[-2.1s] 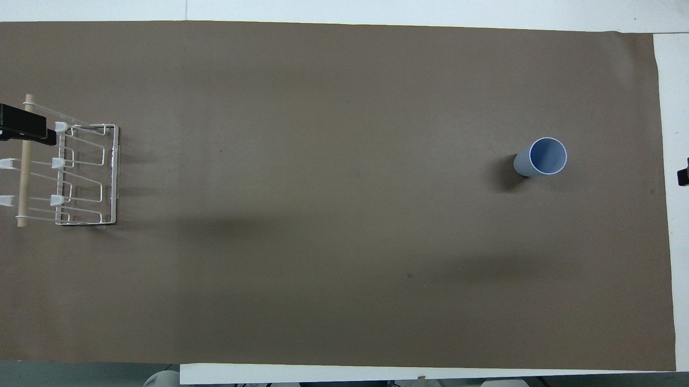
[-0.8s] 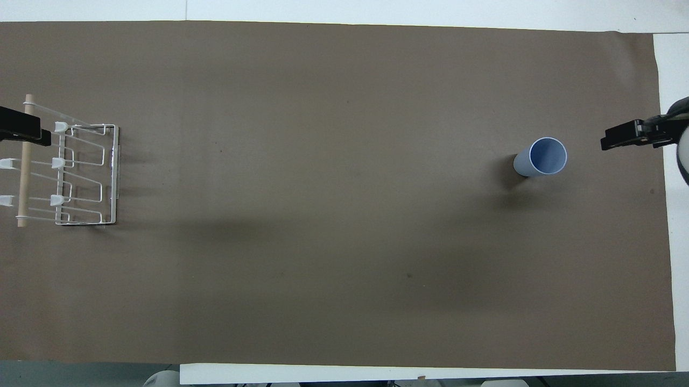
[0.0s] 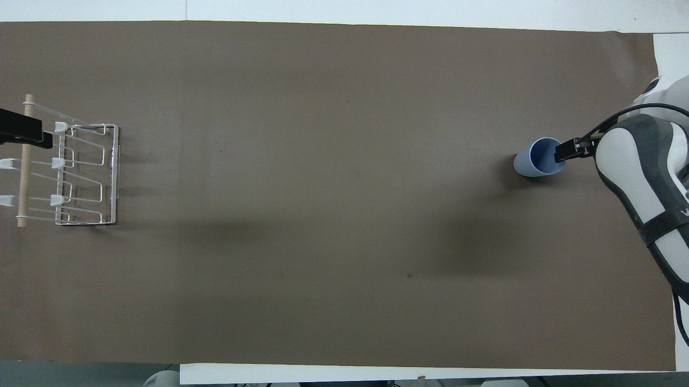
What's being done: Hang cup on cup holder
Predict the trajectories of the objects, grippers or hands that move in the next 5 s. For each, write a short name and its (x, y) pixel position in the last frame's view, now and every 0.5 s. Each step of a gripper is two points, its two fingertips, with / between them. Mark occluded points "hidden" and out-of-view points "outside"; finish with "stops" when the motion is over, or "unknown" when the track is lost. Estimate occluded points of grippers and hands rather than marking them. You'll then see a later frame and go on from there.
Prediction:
light blue plastic cup: (540, 158) (540, 158) (544, 159) (512, 156) (464, 150) (353, 144) (307, 144) stops
robot's left gripper: (42, 140)/outside (43, 140)/outside (41, 140)/outside (42, 142)/outside (46, 152)/outside (75, 159)/(19, 175) (155, 127)/(119, 172) (212, 101)/(208, 161) (268, 109)/(273, 167) (288, 113)/(295, 168) (302, 121)/(307, 167)
robot's right gripper: (593, 153)/(558, 157) (576, 156)/(554, 158) (563, 157)/(561, 157) (536, 156)/(534, 156) (484, 155)/(483, 154) (377, 156)/(375, 154) (331, 160)/(329, 158) stops

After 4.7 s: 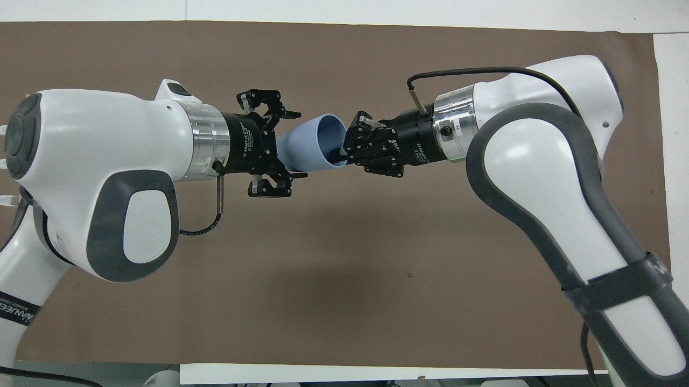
light blue plastic cup: (311, 144) (313, 142) (314, 142) (278, 146) (187, 140) hidden (27, 95) (29, 95) (31, 95) (36, 100) hidden
robot's left gripper: (294, 115)/(300, 170) (303, 122)/(308, 166) (303, 122)/(308, 165) (285, 133)/(287, 175) (180, 120)/(176, 159) (17, 81)/outside (13, 78)/outside (40, 83)/(9, 110) (39, 85)/(8, 111) (47, 88)/(15, 112) (58, 93)/(20, 122)
robot's right gripper: (336, 159)/(334, 158) (337, 157)/(335, 155) (342, 162)/(330, 150) (407, 156)/(375, 128) (521, 156)/(480, 139) (652, 164)/(591, 153) outside/(645, 168) outside/(628, 171) outside/(632, 171) outside/(634, 174) outside/(637, 174)

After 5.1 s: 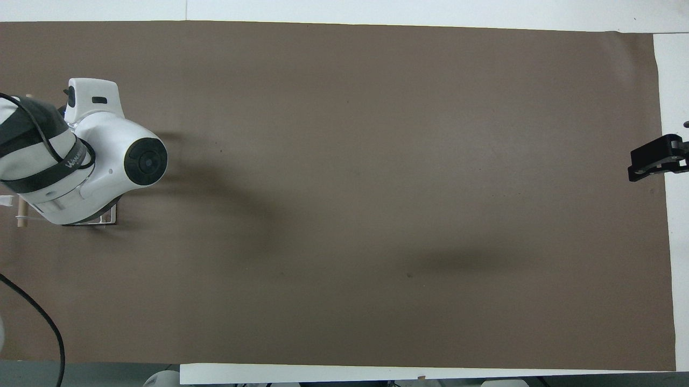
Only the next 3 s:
robot's left gripper: (61, 93)/(24, 125) (59, 73)/(19, 108) (56, 85)/(8, 120) (77, 130)/(19, 144) (45, 133)/outside (27, 127)/outside (25, 119)/outside

